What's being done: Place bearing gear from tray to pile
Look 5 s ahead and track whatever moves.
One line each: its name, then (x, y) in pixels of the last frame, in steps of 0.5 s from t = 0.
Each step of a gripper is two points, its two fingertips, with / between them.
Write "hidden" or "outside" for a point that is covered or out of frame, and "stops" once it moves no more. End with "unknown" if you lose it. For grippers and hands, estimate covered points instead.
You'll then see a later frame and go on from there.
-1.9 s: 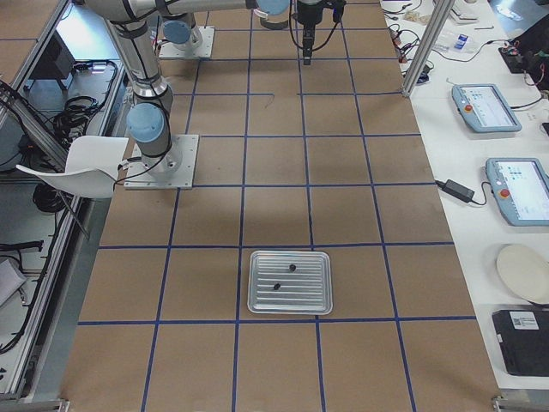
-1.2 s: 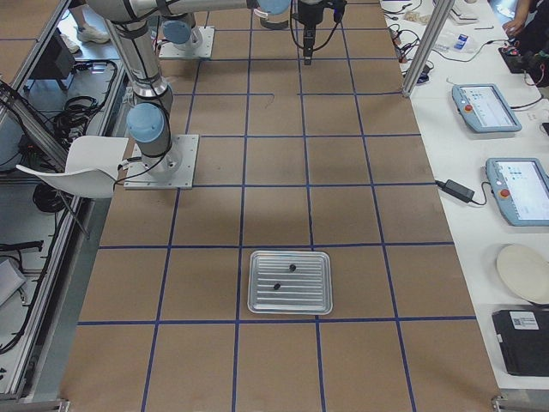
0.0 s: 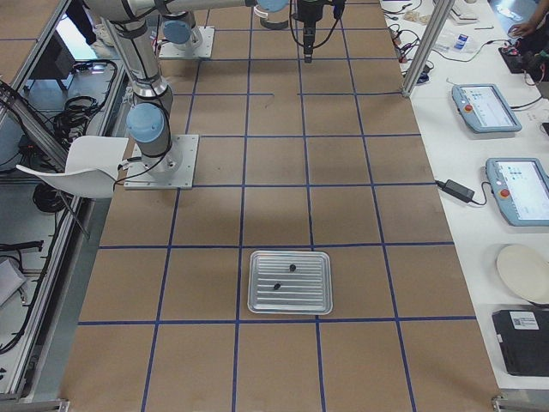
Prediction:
small black bearing gear: (277, 286) (277, 286) (277, 286) (277, 286) (277, 286) (277, 286) (277, 286) (278, 286) (289, 274) (308, 215) (320, 148)
robot's left gripper: outside outside outside outside outside/(295, 1) outside/(295, 0) outside outside outside outside outside
robot's right gripper: (310, 45)/(308, 62) (313, 50)/(314, 67) (315, 89)/(322, 108) (298, 173)/(302, 199) (282, 243)/(282, 272) (281, 268)/(284, 296) (277, 275)/(286, 297) (280, 285)/(282, 289) (291, 275)/(293, 279) (322, 213)/(325, 216) (327, 143)/(329, 146)

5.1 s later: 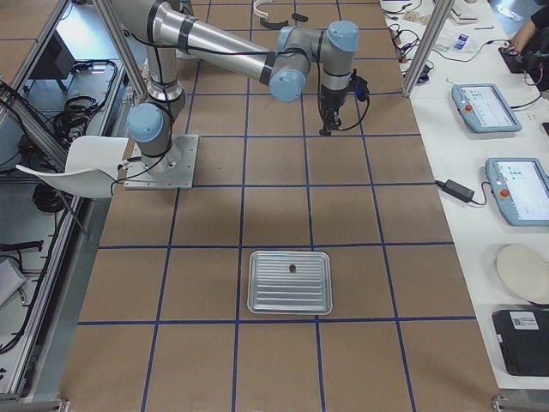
small black bearing gear: (323, 132) hidden hidden hidden hidden hidden hidden hidden (311, 78) (312, 76) (313, 74)
robot's left gripper: outside outside outside outside outside outside/(295, 7) (305, 16)/(309, 26) (312, 42)/(317, 52) (311, 64)/(319, 74) (311, 70)/(318, 80) (315, 76)/(316, 78)
robot's right gripper: (326, 130)/(327, 133) (316, 86)/(316, 89) (304, 74)/(303, 77) (306, 69)/(303, 80) (324, 69)/(321, 88) (324, 100)/(324, 120) (315, 152)/(320, 175) (306, 217)/(315, 242) (294, 248)/(303, 271) (290, 259)/(299, 276) (292, 265)/(295, 272)

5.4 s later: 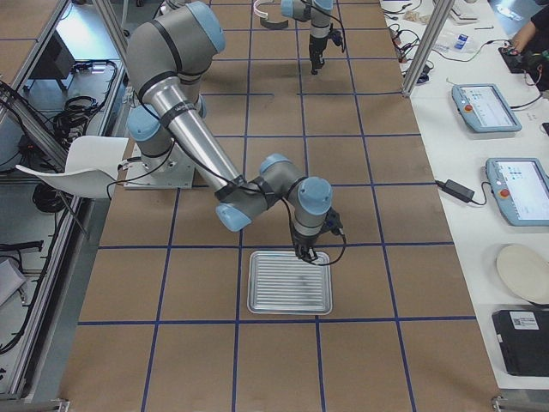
small black bearing gear: (298, 255) (300, 194) (302, 132) (301, 98) (298, 90) stops
robot's left gripper: (316, 70)/(317, 71) (314, 38)/(314, 40) (306, 24)/(306, 25) (304, 20)/(303, 23) (305, 13)/(303, 22) (309, 8)/(306, 18) (313, 11)/(312, 21) (312, 36)/(314, 48) (310, 64)/(313, 76) (303, 75)/(305, 88) (300, 79)/(302, 91)
robot's right gripper: (298, 250)/(301, 257) (312, 172)/(314, 177) (310, 112)/(310, 117) (300, 90)/(299, 94) (299, 87)/(298, 91) (310, 74)/(306, 87) (323, 52)/(322, 68) (306, 55)/(309, 71) (309, 55)/(311, 71) (313, 50)/(311, 67) (309, 54)/(308, 71)

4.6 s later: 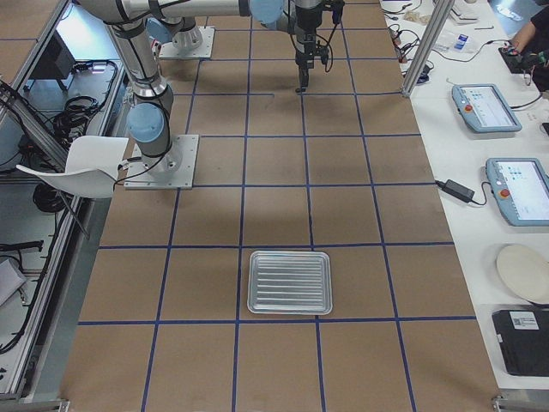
robot's left gripper: (303, 76)/(304, 89) (300, 79)/(302, 91) (300, 85)/(300, 90) (301, 73)/(302, 77) (306, 36)/(306, 40) (304, 14)/(303, 17) (304, 8)/(303, 11) (304, 13)/(302, 15) (311, 4)/(306, 14) outside/(316, 2) outside

